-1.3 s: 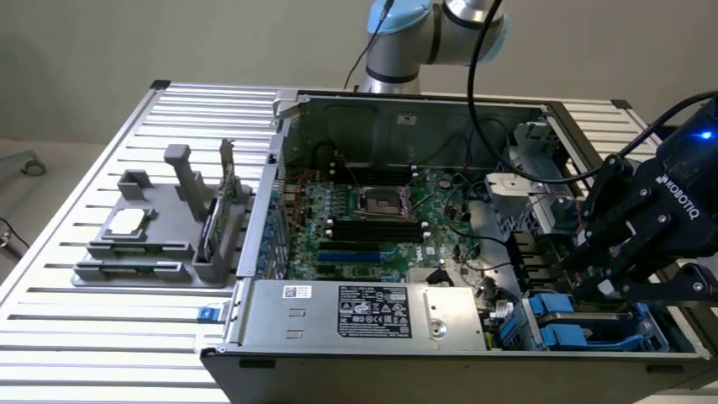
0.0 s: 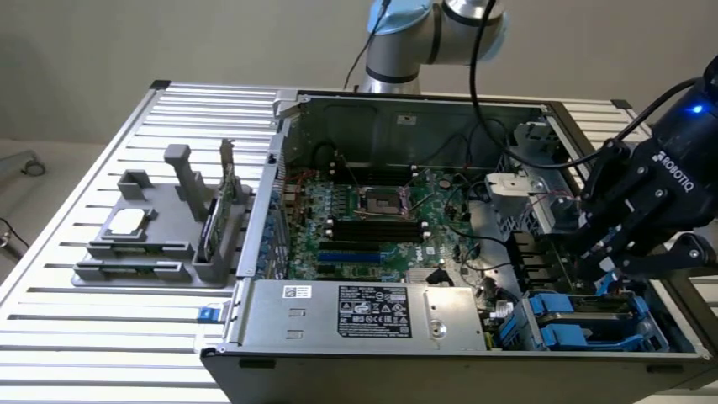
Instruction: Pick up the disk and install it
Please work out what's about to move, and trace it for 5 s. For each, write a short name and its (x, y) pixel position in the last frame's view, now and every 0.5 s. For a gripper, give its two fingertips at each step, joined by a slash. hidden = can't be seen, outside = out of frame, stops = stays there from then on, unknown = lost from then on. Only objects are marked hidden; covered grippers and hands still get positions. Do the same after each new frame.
gripper: (580, 281)/(570, 257) (581, 275)/(570, 251) (585, 270)/(574, 247) (591, 273)/(579, 250) (593, 275)/(581, 252) (592, 273)/(580, 250) (594, 272)/(582, 249) (597, 273)/(585, 250) (598, 275)/(586, 252) (594, 270)/(589, 262) (592, 270)/(589, 264)

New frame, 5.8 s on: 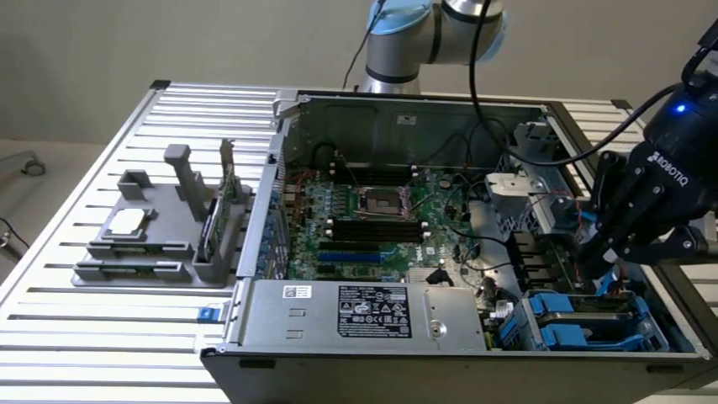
gripper: (587, 275)/(584, 269) (585, 279)/(582, 274) (585, 284)/(582, 279) (587, 287)/(584, 282) (588, 290)/(586, 285) (590, 296)/(587, 290) (588, 297)/(586, 292) stops

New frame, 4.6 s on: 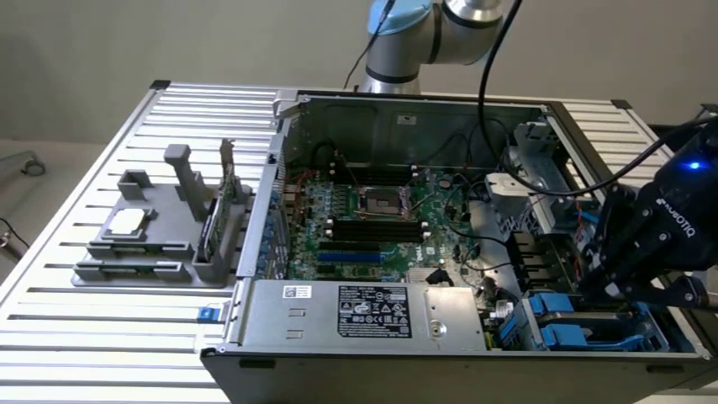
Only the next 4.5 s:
gripper: (588, 300)/(586, 294) (588, 301)/(585, 295) (588, 302)/(585, 294) (593, 306)/(584, 287) (601, 298)/(592, 278) (591, 297)/(582, 277) (572, 297)/(564, 277) (560, 296)/(553, 276) (560, 296)/(553, 275) (558, 290)/(555, 281)

